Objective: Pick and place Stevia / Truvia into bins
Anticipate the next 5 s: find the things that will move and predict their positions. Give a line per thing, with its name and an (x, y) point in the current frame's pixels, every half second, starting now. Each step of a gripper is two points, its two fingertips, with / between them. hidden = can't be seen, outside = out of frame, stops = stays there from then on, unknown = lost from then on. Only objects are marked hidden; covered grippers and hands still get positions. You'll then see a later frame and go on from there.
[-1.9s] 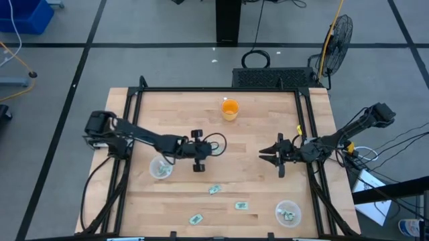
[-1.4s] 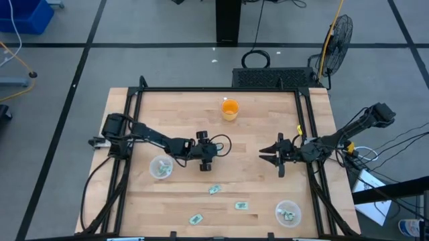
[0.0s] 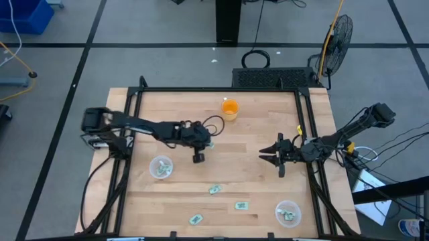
green sweetener packet: (209, 145) (178, 159) (166, 166) hidden (162, 169) stops
green sweetener packet: (241, 206) (241, 206) (241, 206) (241, 206) (241, 206) (241, 206) (241, 206) (240, 204) (237, 199) (256, 198) (278, 208)
robot's left gripper: (209, 145)/(209, 145) (169, 160)/(169, 161) (158, 164)/(160, 166) (177, 157)/(178, 160) (188, 148)/(189, 152) (189, 146)/(191, 149) (190, 155)/(191, 158) (190, 155)/(191, 158) (190, 155)/(191, 158) (191, 155)/(192, 158) (195, 156)/(196, 159)
robot's right gripper: (259, 155)/(259, 151) (259, 155)/(259, 151) (259, 155)/(259, 151) (259, 159)/(258, 154) (245, 180)/(243, 175) (240, 200)/(238, 195) (240, 207)/(237, 200) (242, 204)/(239, 196) (241, 194)/(240, 191) (250, 192)/(250, 192) (287, 208)/(287, 208)

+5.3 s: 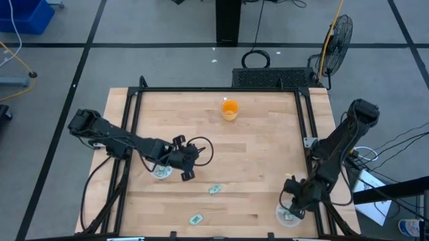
green sweetener packet: (214, 189) (214, 189) (214, 189) (213, 186) (212, 181) (211, 177) (192, 174) (174, 171) (164, 171) stops
robot's left gripper: (196, 155)/(196, 159) (196, 153)/(198, 156) (210, 174)/(210, 177) (218, 181)/(216, 190) (221, 180)/(220, 187) (217, 173)/(217, 173) (177, 154)/(177, 154) (167, 161)/(167, 162) (164, 168)/(164, 168) (163, 167)/(163, 168) (162, 165)/(164, 169)
robot's right gripper: (294, 209)/(294, 209) (293, 210)/(294, 208) (281, 219)/(281, 217) (262, 194)/(261, 191) (254, 172)/(254, 169) (254, 172)/(254, 169) (254, 172)/(254, 169) (252, 167)/(252, 164) (250, 169)/(250, 167) (249, 170)/(249, 166) (247, 173)/(247, 166)

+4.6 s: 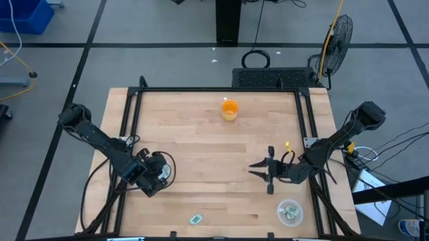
green sweetener packet: (196, 219) (196, 219) (196, 219) (196, 219) (196, 219) (196, 219) (197, 218) (202, 212) (233, 213) (265, 213) (284, 214)
robot's left gripper: (163, 167)/(163, 168) (163, 165)/(165, 170) (191, 181)/(191, 186) (195, 177)/(195, 182) (192, 150)/(194, 155) (192, 150)/(194, 154) (193, 150)/(194, 154) (193, 150)/(194, 155) (193, 150)/(194, 155) (195, 151)/(197, 155) (202, 145)/(203, 150)
robot's right gripper: (249, 171)/(249, 167) (246, 176)/(246, 169) (245, 189)/(243, 182) (235, 196)/(232, 189) (202, 215)/(198, 208) (198, 220)/(194, 214) (201, 216)/(198, 211) (203, 208)/(203, 208) (253, 198)/(253, 198) (292, 214)/(292, 214) (289, 213)/(289, 213)

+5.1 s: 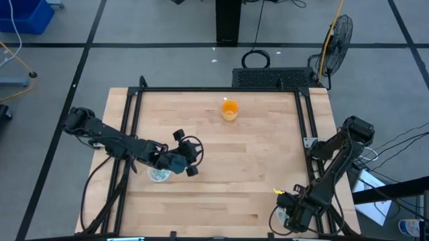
robot's left gripper: (202, 145)/(204, 149) (203, 144)/(204, 149) (189, 131)/(191, 135) (163, 124)/(165, 127) (163, 129)/(165, 132) (167, 134)/(168, 138) stops
robot's right gripper: (289, 213)/(290, 213) (291, 217)/(292, 213) (279, 190)/(278, 185) (280, 161)/(279, 157) (284, 155)/(283, 151) (280, 159)/(279, 155) (277, 158)/(277, 154) (274, 150)/(274, 146) (270, 150)/(270, 146) stops

